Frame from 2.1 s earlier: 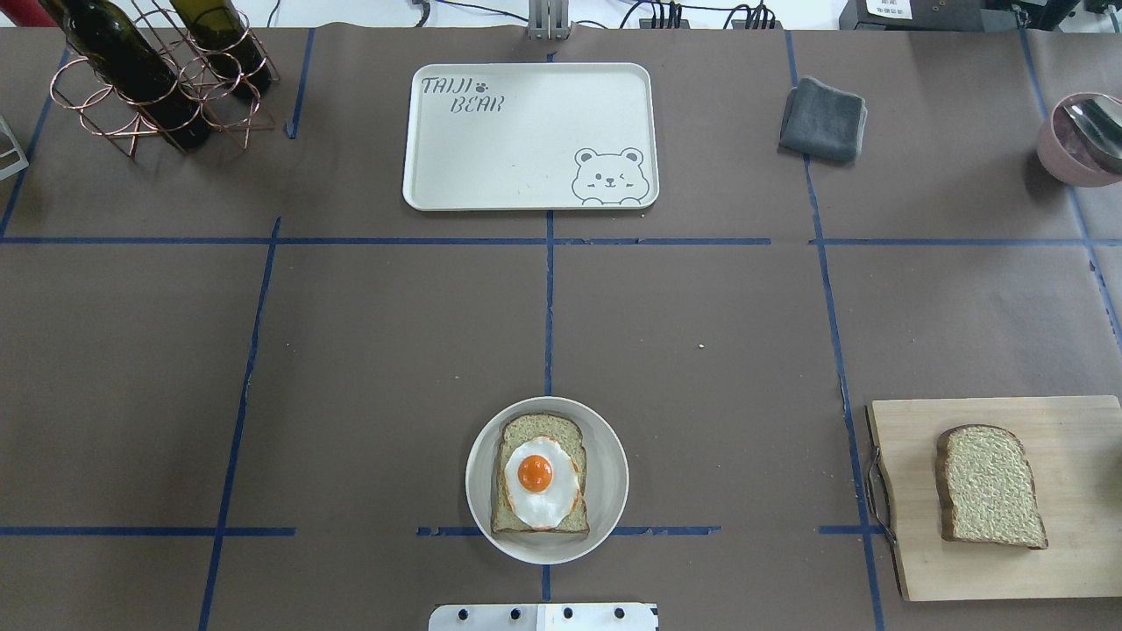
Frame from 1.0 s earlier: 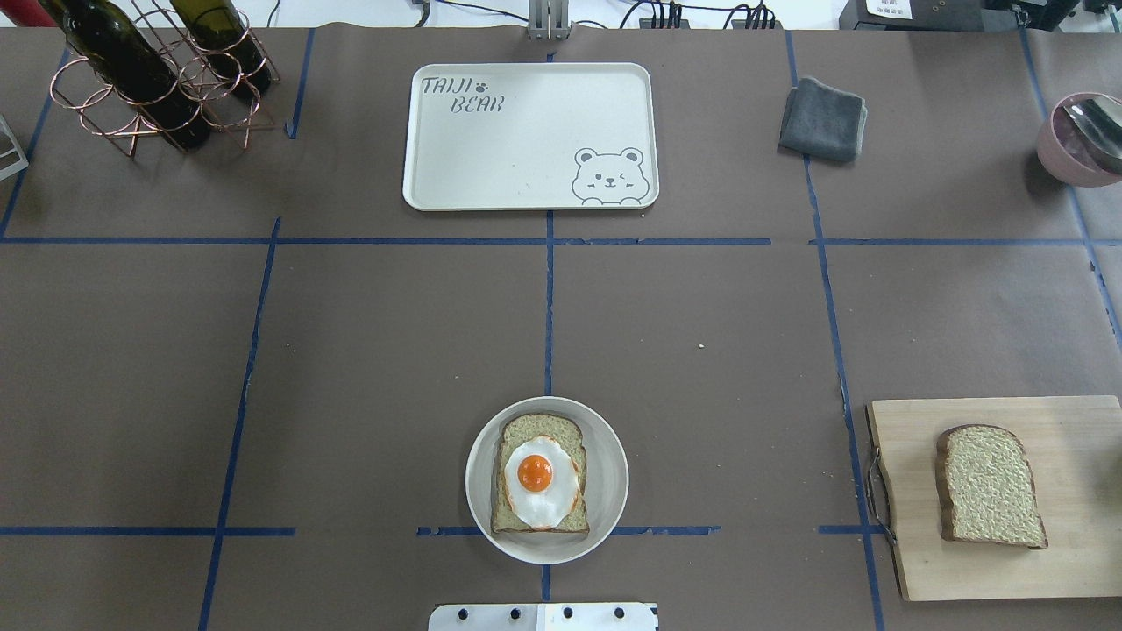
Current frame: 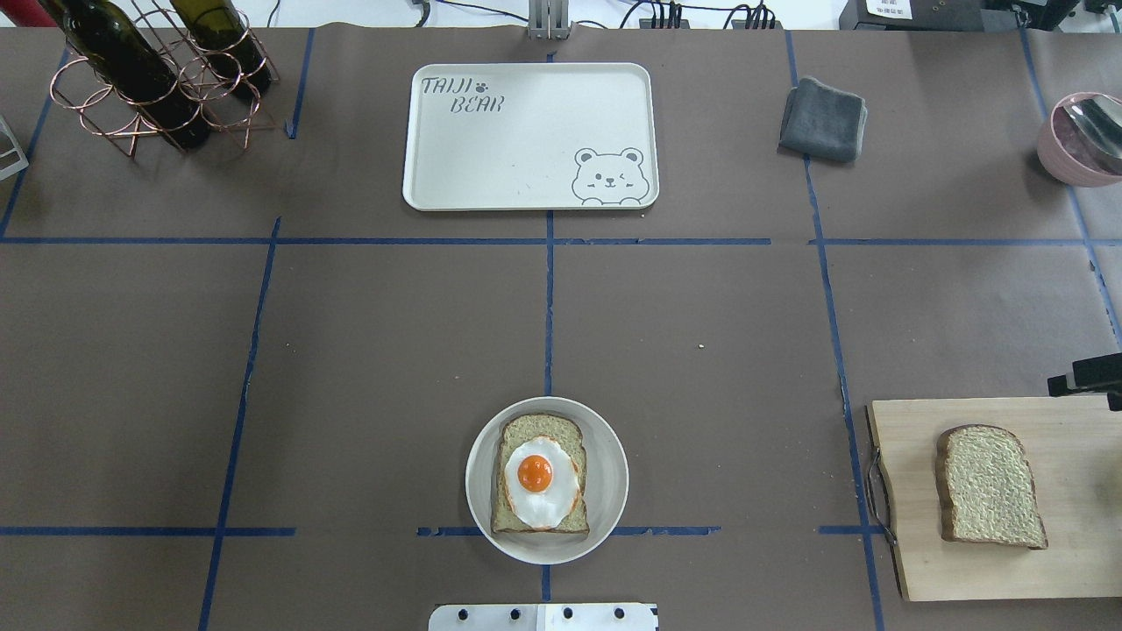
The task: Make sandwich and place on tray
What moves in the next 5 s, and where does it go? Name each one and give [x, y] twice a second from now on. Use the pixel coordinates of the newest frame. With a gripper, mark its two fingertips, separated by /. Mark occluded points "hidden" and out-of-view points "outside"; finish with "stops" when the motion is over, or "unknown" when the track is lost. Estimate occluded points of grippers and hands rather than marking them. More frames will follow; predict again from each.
plain bread slice: [991, 485] [991, 485] [991, 485] [991, 485] [991, 485] [991, 485] [991, 485] [974, 485] [956, 484] [819, 483] [681, 481]
robot's right gripper: [1053, 389]/[1109, 402] [1002, 426]/[1058, 439] [1002, 452]/[1059, 463] [1008, 468]/[1060, 479] [1006, 479]/[1051, 488] [1011, 483]/[1045, 490] [1023, 487]/[1029, 488] [1028, 492]/[1031, 493] [995, 483]/[997, 484] [845, 432]/[847, 432] [653, 447]/[656, 448]

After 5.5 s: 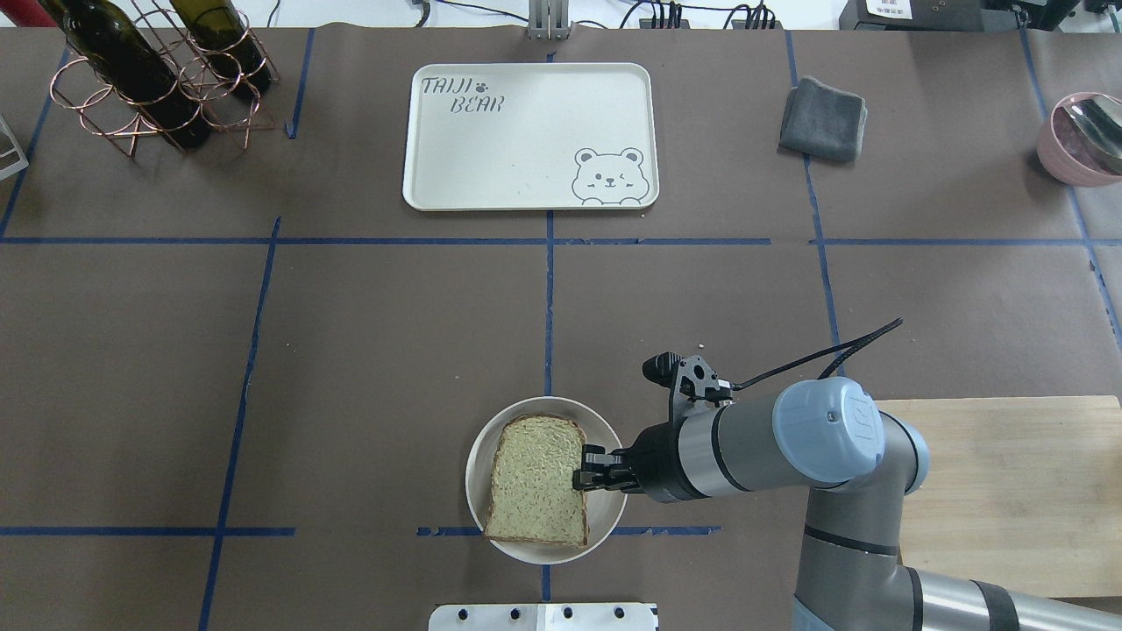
robot's left gripper: outside outside outside outside outside outside [82, 322]/[122, 330] [258, 398]/[306, 391] [390, 470]/[436, 455] [440, 490]/[478, 479] [458, 495]/[488, 487]
robot's right gripper: [581, 478]/[584, 478] [578, 479]/[581, 479] [583, 471]/[585, 472] [574, 464]/[596, 470] [575, 446]/[632, 462] [718, 413]/[773, 435] [854, 354]/[907, 388] [873, 347]/[925, 381] stops

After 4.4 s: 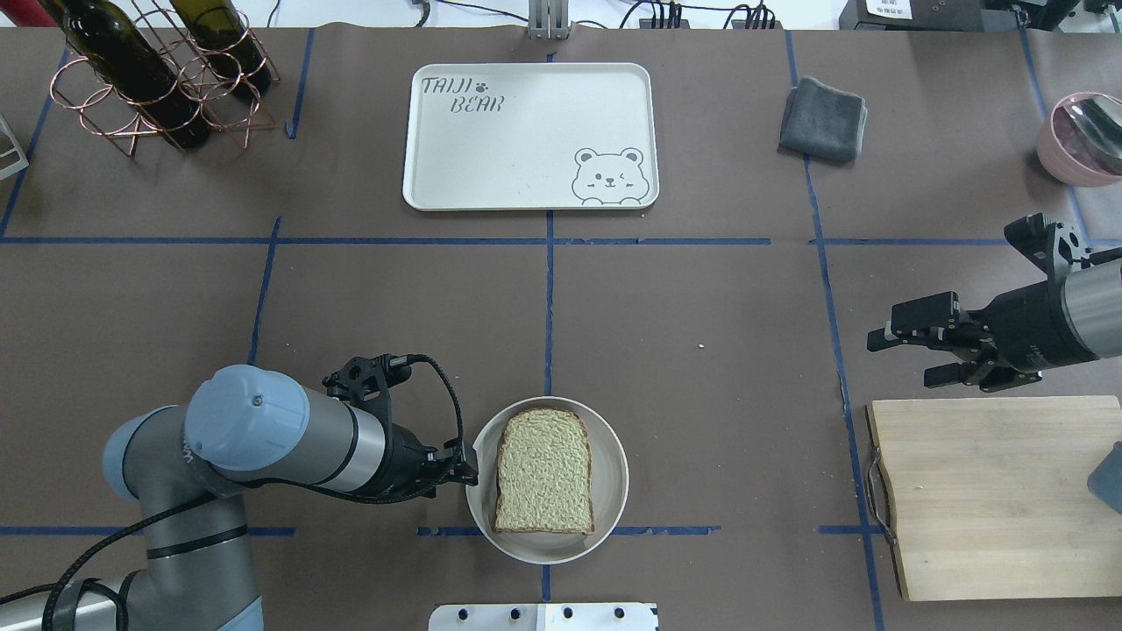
plain bread slice: [543, 471] [543, 471] [548, 470] [558, 463] [584, 441] [597, 353] [576, 237] [563, 142] [549, 123] stops
round white plate: [547, 480] [547, 480] [551, 478] [560, 472] [585, 450] [600, 360] [578, 246] [558, 153] [542, 135] stops
bread slice with fried egg: hidden hidden hidden hidden hidden [598, 335] [574, 249] [558, 156] [542, 137] stops
robot's left gripper: [436, 489]/[477, 477] [456, 495]/[486, 487] [466, 495]/[491, 488] [480, 490]/[483, 490] [503, 481]/[505, 480] [529, 402]/[531, 401] [512, 290]/[514, 288] [510, 198]/[512, 196] [505, 182]/[506, 181] [511, 183]/[513, 180] [501, 194]/[513, 177]
robot's right gripper: [871, 345]/[923, 378] [870, 345]/[922, 378] [870, 345]/[922, 379] [870, 345]/[923, 379] [870, 346]/[923, 379] [873, 342]/[925, 376] [884, 333]/[935, 368] [911, 338]/[959, 372] stops

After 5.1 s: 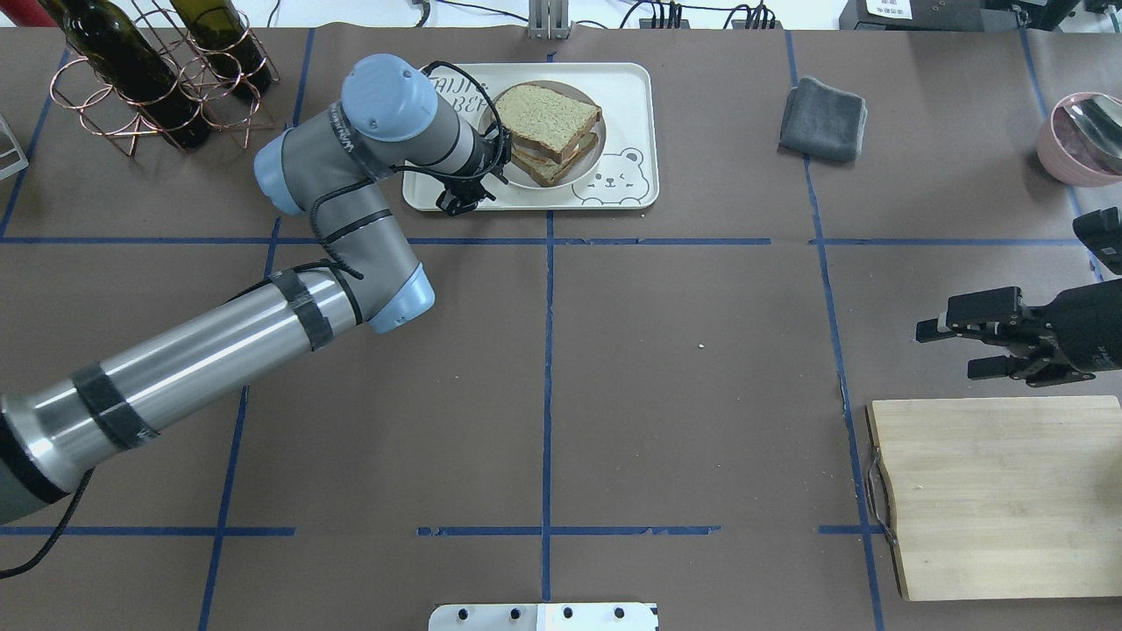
robot's left gripper: [493, 197]/[505, 181] [405, 230]/[422, 215] [195, 245]/[242, 234] outside outside outside outside outside outside outside outside
robot's right gripper: [919, 334]/[967, 369] [945, 323]/[992, 359] [1062, 309]/[1107, 338] outside outside outside outside outside outside outside outside

